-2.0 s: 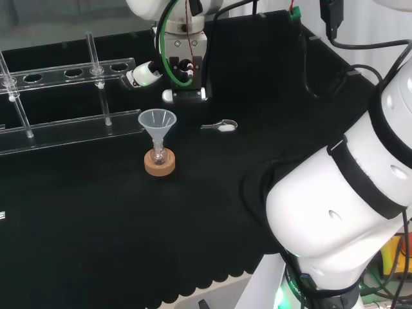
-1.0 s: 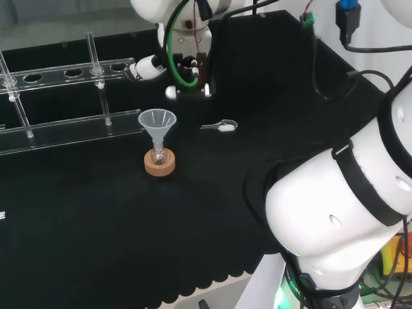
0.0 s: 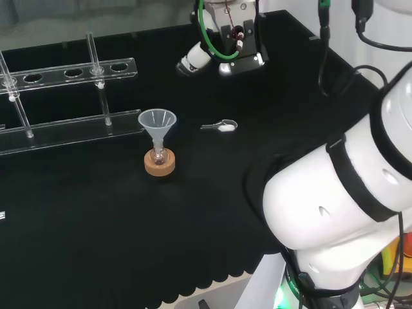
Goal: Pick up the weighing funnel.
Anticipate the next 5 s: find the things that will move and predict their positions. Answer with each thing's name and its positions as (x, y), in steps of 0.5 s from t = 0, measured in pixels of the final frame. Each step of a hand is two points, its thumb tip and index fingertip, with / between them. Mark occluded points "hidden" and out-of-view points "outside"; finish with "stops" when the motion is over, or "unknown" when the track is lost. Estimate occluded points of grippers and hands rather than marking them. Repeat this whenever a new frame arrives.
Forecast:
white five-fingered robot hand: (179, 70)/(224, 79) (195, 88)/(237, 88) (209, 100)/(246, 95) (209, 107)/(245, 100) (204, 109)/(240, 106) (200, 114)/(236, 112) (200, 120)/(235, 116) (202, 127)/(235, 121) (206, 131)/(234, 123) (210, 136)/(234, 125) (212, 138)/(233, 127)

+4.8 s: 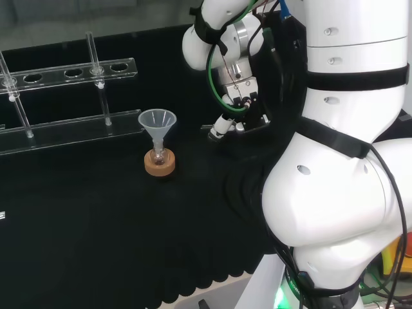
glass weighing funnel with white powder: (220, 126) (220, 126) (220, 126) (220, 126) (220, 126) (220, 126) (220, 125) (221, 123) (223, 121) (225, 119) (226, 115)
white five-fingered robot hand: (212, 138)/(234, 127) (213, 138)/(232, 126) (214, 138)/(230, 126) (215, 136)/(225, 124) (216, 135)/(223, 124) (216, 134)/(222, 123) (216, 133)/(222, 122) (219, 133)/(223, 121) (222, 131)/(225, 119) (224, 129)/(226, 116) (226, 125)/(228, 113)

